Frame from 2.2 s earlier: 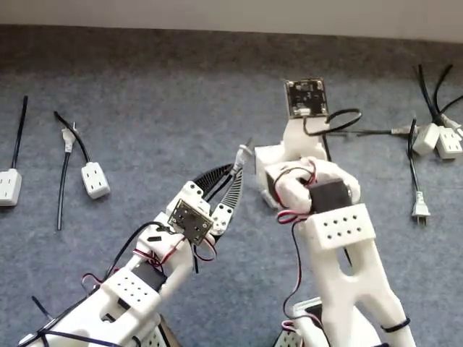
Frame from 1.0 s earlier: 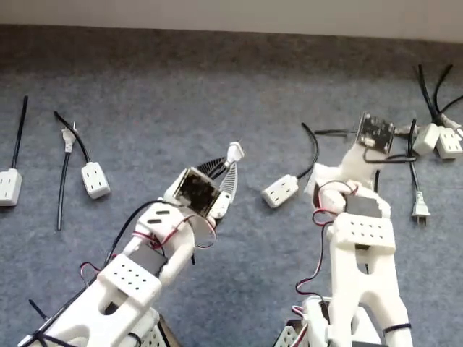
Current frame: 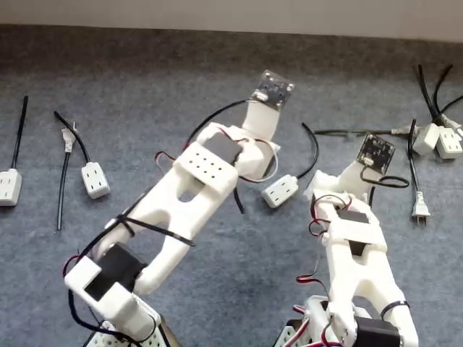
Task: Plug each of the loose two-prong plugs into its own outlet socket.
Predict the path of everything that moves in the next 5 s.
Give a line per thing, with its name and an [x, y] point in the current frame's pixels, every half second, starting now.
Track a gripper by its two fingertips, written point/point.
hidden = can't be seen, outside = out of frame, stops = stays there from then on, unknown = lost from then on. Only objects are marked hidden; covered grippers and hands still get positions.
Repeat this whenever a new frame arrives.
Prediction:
white outlet socket: [280, 191] [280, 191] [280, 191] [280, 191] [280, 191] [280, 191] [284, 187] [287, 183] [288, 183] [289, 185] [292, 189]
left gripper: [245, 160]/[254, 165] [268, 178]/[278, 181] [271, 182]/[281, 185] [270, 184]/[280, 187] [272, 184]/[282, 188] [271, 184]/[282, 187] [276, 176]/[286, 180] [278, 173]/[288, 177] [276, 173]/[290, 178] [261, 158]/[283, 164] [237, 133]/[270, 138]
right gripper: [323, 207]/[346, 218] [333, 210]/[351, 226] [335, 210]/[352, 227] [337, 209]/[353, 226] [337, 209]/[353, 226] [337, 209]/[353, 226] [343, 208]/[357, 227] [347, 207]/[359, 227] [348, 207]/[360, 227] [342, 200]/[356, 219] [331, 188]/[350, 206]

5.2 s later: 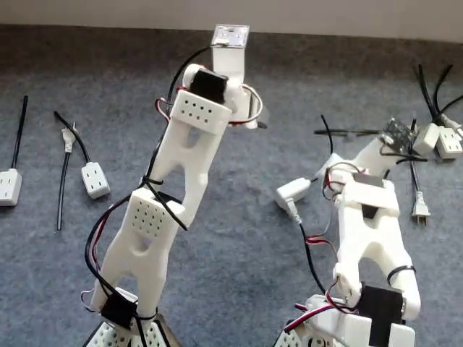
white two-prong plug: [293, 211] [293, 210] [293, 210] hidden hidden hidden [302, 106] stops
white outlet socket: [293, 191] [291, 191] [288, 187] [286, 162] [295, 116] hidden [289, 90] stops
left gripper: [228, 123]/[265, 127] [209, 116]/[246, 114] [193, 110]/[231, 104] [189, 109]/[228, 103] [188, 110]/[227, 104] [190, 114]/[227, 108] [190, 121]/[226, 116] stops
right gripper: [327, 184]/[347, 200] [300, 180]/[325, 193] [278, 175]/[305, 183] [282, 153]/[302, 158] [289, 107]/[309, 110] [283, 93]/[306, 95] [394, 120]/[420, 131] [405, 129]/[426, 139] [415, 137]/[433, 147] [420, 130]/[438, 140] [424, 120]/[441, 129]

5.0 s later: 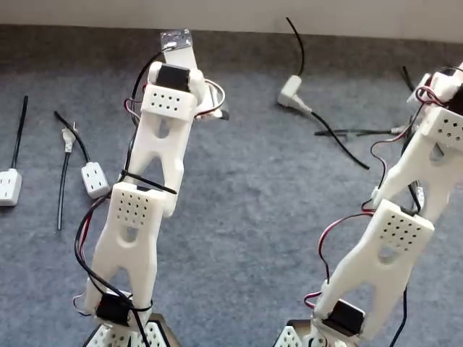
white outlet socket: hidden hidden [334, 146] [265, 218] [264, 226] [259, 224] [249, 215] [241, 205] stops
right gripper: [424, 120]/[441, 129] [365, 112]/[385, 118] [321, 145]/[341, 149] [257, 211]/[277, 213] [252, 216]/[275, 214] [257, 214]/[281, 213] [278, 207]/[302, 207] [351, 180]/[375, 184] [426, 158]/[448, 167] [423, 144]/[444, 148] [429, 141]/[448, 146]

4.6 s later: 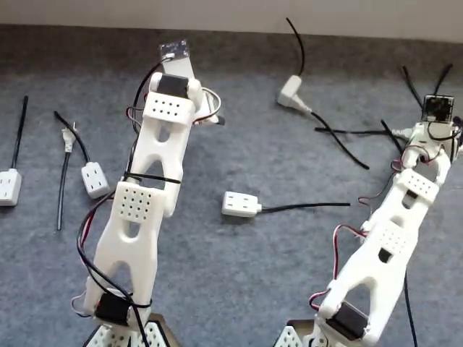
white two-prong plug: [415, 200] [418, 202] [421, 205] [420, 205] [419, 204] [415, 203] [410, 205] [409, 207] [410, 208] stops
white two-prong plug: [407, 134] [408, 134] [409, 134] [407, 134] [405, 136] [402, 137] [394, 152] [389, 161] stops
white outlet socket: [449, 142] [442, 147] [436, 152] [431, 156] [424, 165] [421, 170] [417, 181] [415, 187] stops
white two-prong plug: [453, 126] [447, 129] [442, 132] [438, 134] [436, 140] [433, 146] [427, 163] [425, 174] stops
left gripper: [186, 127]/[224, 121] [186, 127]/[224, 121] [186, 127]/[224, 121] [186, 127]/[224, 121] [186, 127]/[224, 121] [186, 127]/[224, 121] [187, 127]/[225, 122] [188, 127]/[226, 122] [185, 117]/[223, 109] [84, 103]/[123, 97] [45, 131]/[82, 129]
right gripper: [422, 142]/[443, 145] [431, 141]/[449, 147] [439, 140]/[455, 149] [429, 146]/[446, 154] [431, 143]/[449, 151] [424, 145]/[443, 152] [411, 154]/[435, 159] [421, 145]/[448, 153] [420, 129]/[448, 141] [351, 163]/[389, 169] [311, 192]/[352, 193]

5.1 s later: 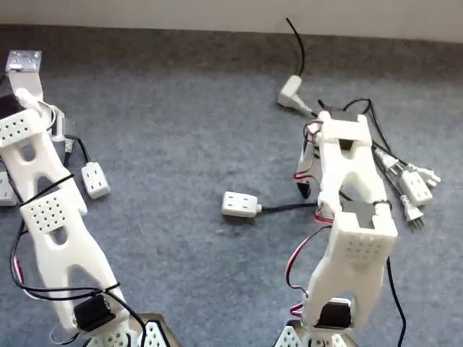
white two-prong plug: [69, 139] [69, 139] [72, 139] [83, 137] [83, 137] [83, 137] [75, 135] [36, 137] [59, 175] [96, 209] [91, 211]
left gripper: [42, 139]/[78, 137] [36, 140]/[72, 138] [26, 146]/[61, 144] [42, 145]/[77, 144] [47, 148]/[81, 150] [52, 150]/[84, 156] [67, 142]/[76, 146] [28, 144]/[37, 147] [47, 179]/[55, 185] [84, 211]/[91, 218] [80, 213]/[86, 220]

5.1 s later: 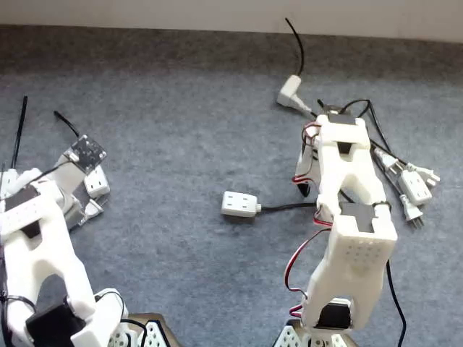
left gripper: [79, 213]/[85, 220] [79, 212]/[85, 219] [81, 203]/[89, 215] [82, 207]/[89, 218] [83, 212]/[90, 220] [81, 208]/[87, 216] [81, 207]/[87, 215] [81, 205]/[88, 213] [81, 203]/[89, 211] [81, 202]/[90, 211] [82, 206]/[89, 215]

